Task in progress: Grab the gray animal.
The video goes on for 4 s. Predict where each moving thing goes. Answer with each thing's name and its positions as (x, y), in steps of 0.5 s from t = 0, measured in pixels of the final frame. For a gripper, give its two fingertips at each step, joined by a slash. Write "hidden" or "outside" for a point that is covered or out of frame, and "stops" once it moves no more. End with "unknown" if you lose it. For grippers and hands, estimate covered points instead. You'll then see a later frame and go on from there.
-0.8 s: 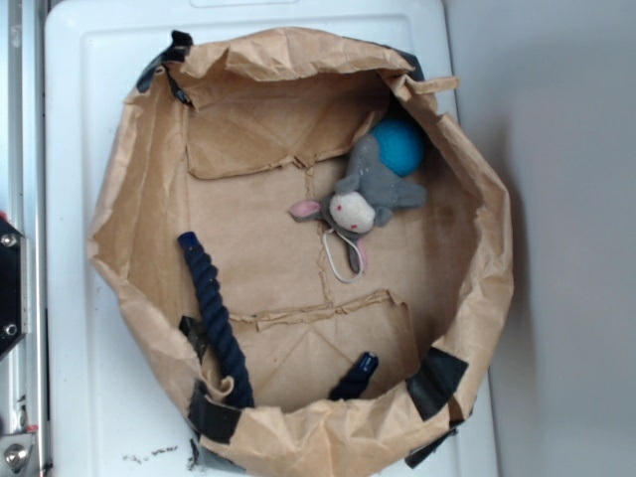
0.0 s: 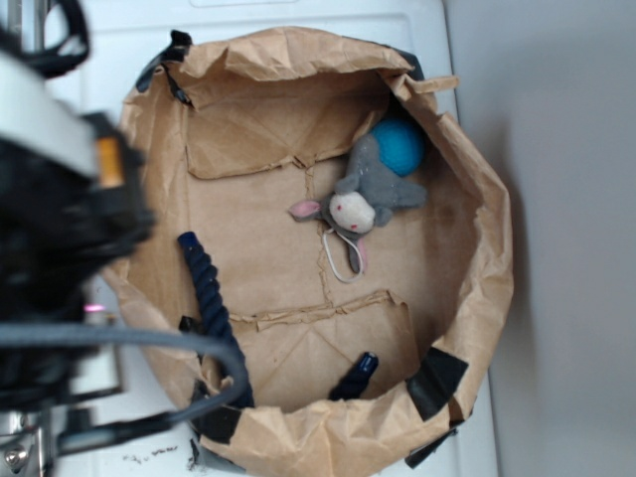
gray plush animal: (366, 195) (366, 195) (366, 195) (366, 195) (366, 195) (366, 195) (367, 197) (364, 203) (331, 201)
black robot gripper: (84, 204)/(79, 308) (236, 140)/(232, 242) (274, 127)/(270, 227) (278, 138)/(282, 231) (312, 146)/(326, 233) (349, 152)/(374, 231) (361, 160)/(395, 223) (369, 177)/(394, 219) (346, 179)/(359, 210)

